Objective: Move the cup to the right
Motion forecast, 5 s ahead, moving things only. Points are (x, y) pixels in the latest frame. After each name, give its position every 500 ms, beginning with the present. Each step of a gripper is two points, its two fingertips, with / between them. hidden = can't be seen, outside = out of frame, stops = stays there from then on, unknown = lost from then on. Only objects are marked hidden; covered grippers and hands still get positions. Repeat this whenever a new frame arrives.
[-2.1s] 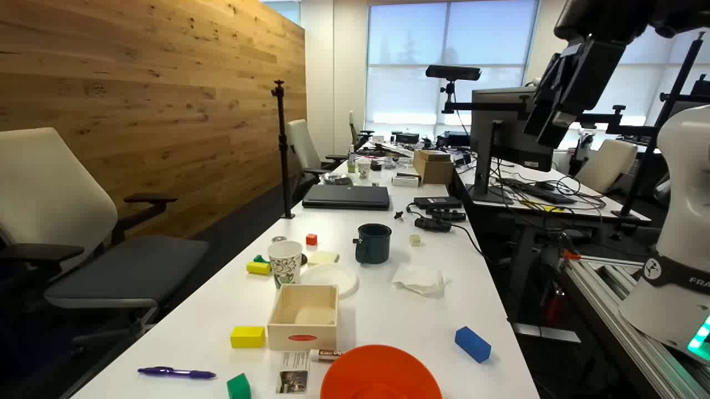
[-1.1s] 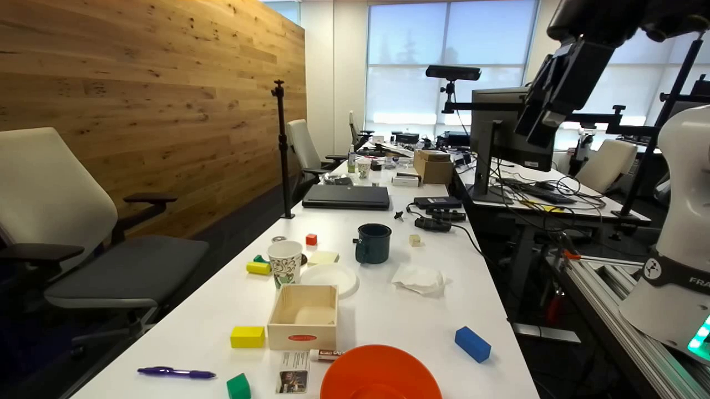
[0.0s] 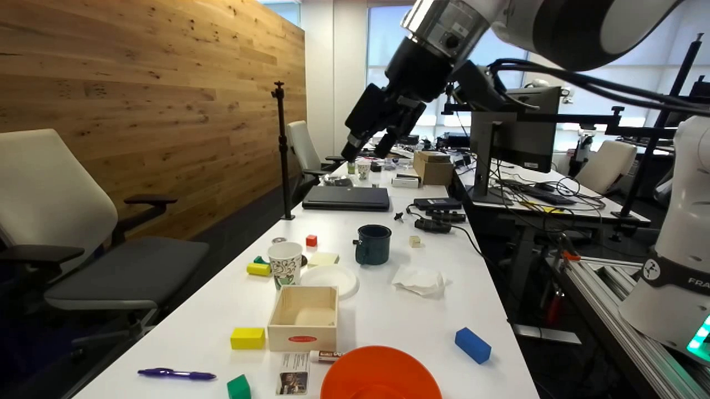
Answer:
gripper: (377, 156)/(347, 159) (364, 148)/(332, 150) (348, 151)/(319, 161) (337, 159)/(307, 177) (328, 190)/(296, 211) (312, 187)/(276, 199) (309, 186)/(274, 198) (312, 213)/(284, 228) (299, 218)/(272, 233) (284, 227)/(255, 239) (280, 234)/(252, 246)

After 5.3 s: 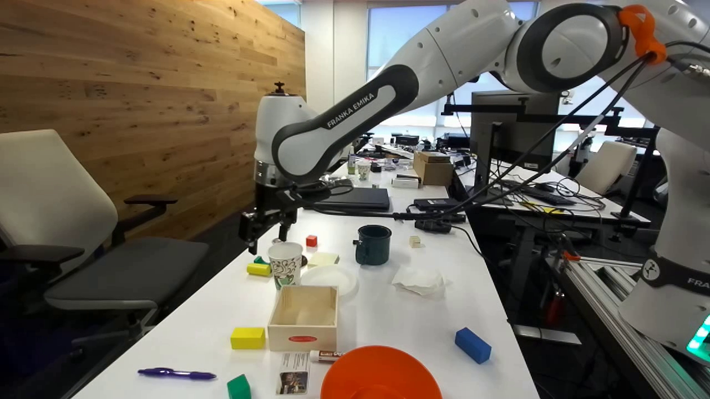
patterned white paper cup: (286, 266) (286, 266) (286, 266) (286, 267) (286, 268) (284, 254) (300, 226) (334, 226) (372, 242) (392, 255) (392, 266)
gripper: (282, 239)/(254, 252) (277, 250)/(263, 257) (278, 251)/(262, 259) (276, 256)/(269, 259) (275, 256)/(273, 257) (270, 242)/(268, 243) (286, 214)/(285, 215) (321, 216)/(320, 217) (364, 237)/(363, 238) (385, 246)/(384, 247) (385, 257)/(385, 258)

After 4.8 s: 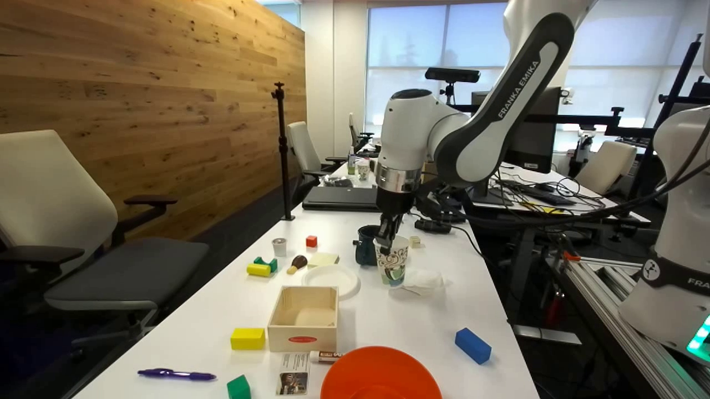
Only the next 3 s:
patterned white paper cup: (392, 260) (392, 271) (393, 276) stops
gripper: (385, 251)/(384, 252) (388, 263)/(387, 264) (391, 270)/(391, 271) (393, 267)/(395, 279) (398, 249)/(397, 272) (395, 208)/(384, 226) (394, 179)/(370, 191)

